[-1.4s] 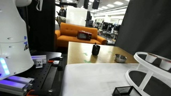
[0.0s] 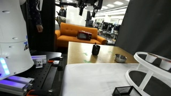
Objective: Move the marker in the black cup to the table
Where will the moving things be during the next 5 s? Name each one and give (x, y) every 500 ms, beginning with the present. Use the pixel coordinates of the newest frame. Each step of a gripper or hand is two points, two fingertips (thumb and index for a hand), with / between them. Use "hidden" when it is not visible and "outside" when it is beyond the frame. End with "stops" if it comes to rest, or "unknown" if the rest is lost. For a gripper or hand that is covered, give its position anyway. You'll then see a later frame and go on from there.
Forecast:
human hand: (42, 30)/(41, 32) (40, 29)/(39, 32) (39, 29)/(37, 31) (38, 29)/(37, 31) stops
gripper: (93, 17)/(81, 15) (101, 18)/(87, 16) (100, 23)/(89, 21) (100, 23)/(89, 22) (99, 25)/(90, 24) (99, 32)/(92, 32) (101, 37)/(95, 37) (100, 41)/(94, 40) (101, 42)/(94, 42) (100, 44)/(94, 43) (98, 44)/(93, 44)

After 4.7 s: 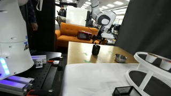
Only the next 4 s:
black and white marker: (96, 48) (96, 48) (96, 48) (98, 45) (100, 37) (102, 38) (101, 47) (97, 54) (95, 57)
gripper: (99, 44)/(93, 43) (98, 45)/(94, 45) (97, 44)/(96, 44) (98, 42)/(97, 42) (99, 34)/(98, 34) (103, 35)/(101, 35) (101, 45)/(99, 44) (98, 52)/(96, 51) (96, 56)/(94, 55)

